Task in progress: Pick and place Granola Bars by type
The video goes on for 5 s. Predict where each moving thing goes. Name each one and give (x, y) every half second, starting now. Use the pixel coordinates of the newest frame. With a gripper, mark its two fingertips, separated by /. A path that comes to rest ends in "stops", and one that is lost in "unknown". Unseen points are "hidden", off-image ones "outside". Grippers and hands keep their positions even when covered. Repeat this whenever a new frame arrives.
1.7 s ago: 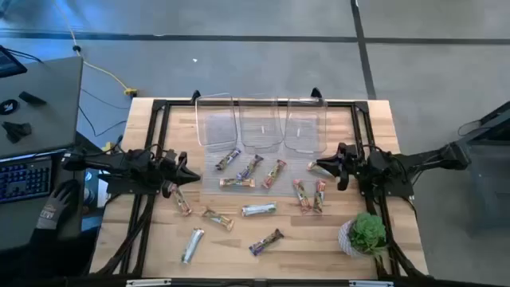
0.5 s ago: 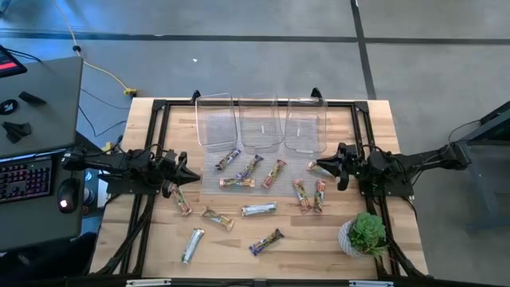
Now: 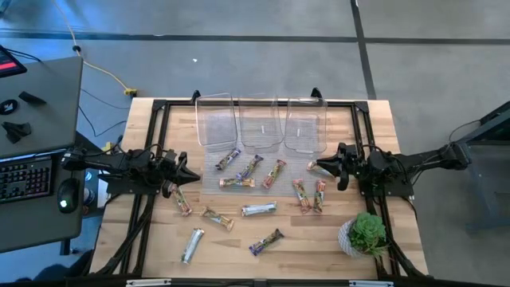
robot's left gripper: (200, 179)/(200, 179) (200, 179)/(200, 179) (200, 179)/(200, 179) (200, 179)/(200, 179) (200, 179)/(200, 179) (200, 179)/(200, 179) (200, 179)/(200, 179) (201, 170)/(201, 171) (203, 169)/(203, 170) (204, 163)/(204, 165) (198, 141)/(200, 149)
robot's right gripper: (317, 163)/(317, 162) (317, 163)/(317, 162) (317, 163)/(317, 162) (317, 163)/(317, 162) (317, 163)/(317, 162) (317, 163)/(317, 162) (321, 147)/(322, 145) (325, 140)/(326, 139) (324, 142)/(325, 140) (321, 148)/(322, 146) (321, 148)/(322, 146)

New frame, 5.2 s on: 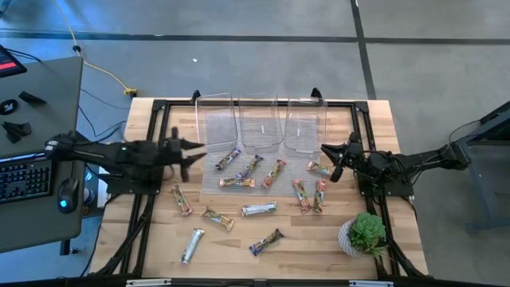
robot's left gripper: (208, 148)/(210, 155) (219, 168)/(222, 174) (216, 164)/(220, 169) (218, 164)/(222, 169) (222, 168)/(222, 168) (224, 171)/(225, 172) (226, 169)/(230, 174) (230, 167)/(233, 172) (228, 168)/(231, 173) (231, 170)/(231, 170) (240, 165)/(240, 165)

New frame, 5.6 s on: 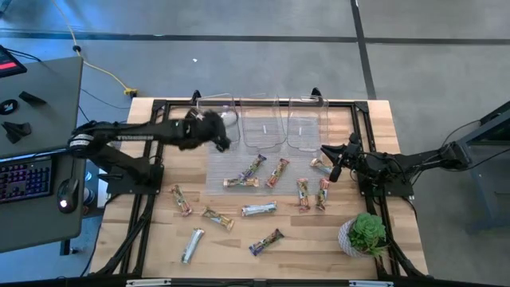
robot's left gripper: (217, 124)/(217, 124) (214, 127)/(214, 127) (218, 129)/(221, 130) (222, 123)/(226, 127) (211, 134)/(214, 139) (218, 178)/(221, 183) (224, 176)/(228, 181) (225, 172)/(228, 177) (227, 174)/(231, 179) (230, 176)/(233, 181) (229, 179)/(233, 183)
robot's right gripper: (321, 148)/(322, 147) (323, 145)/(324, 144) (322, 147)/(323, 145) (322, 147)/(323, 145) (322, 146)/(323, 145) (318, 156)/(318, 155) (310, 177)/(309, 170) (293, 205)/(289, 198) (281, 229)/(277, 225) (280, 240)/(276, 235) (278, 244)/(271, 236)

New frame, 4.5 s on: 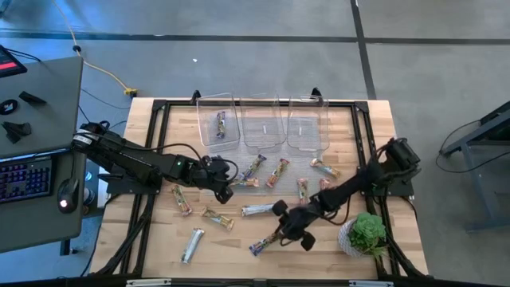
blue granola bar: (266, 242) (266, 242) (264, 241) (248, 199) (231, 158) (221, 123) (222, 122) (224, 128) stops
robot's left gripper: (230, 176)/(233, 181) (229, 179)/(233, 183) (229, 180)/(232, 185) (230, 177)/(233, 182) (222, 152)/(224, 158) (220, 147)/(222, 153) stops
robot's right gripper: (280, 240)/(276, 235) (278, 244)/(271, 236) (273, 240)/(267, 232) (270, 238)/(267, 234) (239, 174)/(238, 168) (228, 125)/(228, 120) (229, 127)/(229, 122) (225, 127)/(225, 120) (230, 127)/(230, 120) (262, 159)/(259, 151) (259, 176)/(255, 167)

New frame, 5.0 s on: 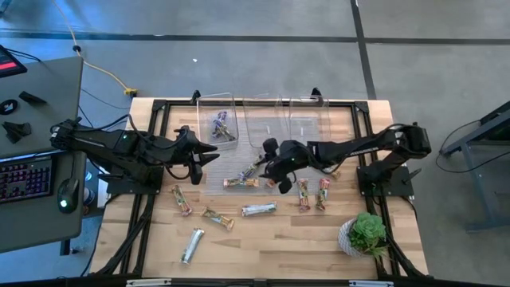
blue granola bar: (253, 167) (253, 167) (253, 168) (252, 168) (251, 169) (251, 169) (245, 166) (232, 155) (218, 142) (209, 133) (209, 133)
robot's left gripper: (218, 148)/(220, 154) (218, 148)/(220, 154) (218, 149)/(220, 155) (219, 150)/(220, 156) (219, 150)/(220, 156) (218, 152)/(220, 158) (218, 153)/(219, 159) (218, 153)/(219, 160) (218, 154)/(219, 160) (217, 154)/(219, 160) (212, 160)/(214, 166)
robot's right gripper: (259, 176)/(255, 167) (252, 181)/(248, 173) (246, 174)/(243, 166) (259, 176)/(254, 169) (256, 173)/(253, 168) (257, 173)/(254, 167) (247, 169)/(246, 167) (218, 139)/(217, 138) (217, 131)/(218, 127) (210, 125)/(211, 118) (238, 116)/(238, 108)

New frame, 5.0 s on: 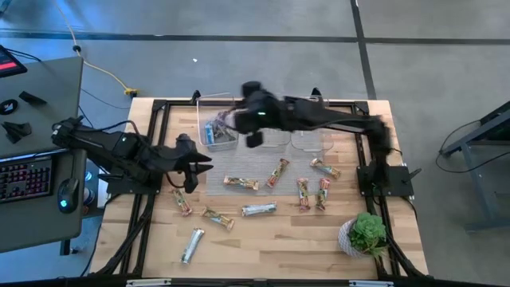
orange granola bar: (241, 183) (241, 183) (241, 183) (241, 183) (241, 183) (242, 182) (245, 183) (257, 168) (265, 131) (266, 127) (269, 133)
robot's left gripper: (212, 160)/(214, 166) (212, 174)/(214, 180) (221, 174)/(224, 180) (240, 172)/(242, 179) (244, 177)/(244, 190) (245, 176)/(245, 188) (245, 180)/(245, 186) (263, 161)/(264, 167) (271, 122)/(273, 128) (268, 121)/(271, 126) (270, 112)/(274, 123)
robot's right gripper: (238, 116)/(238, 108) (291, 137)/(292, 128) (298, 167)/(297, 158) stops

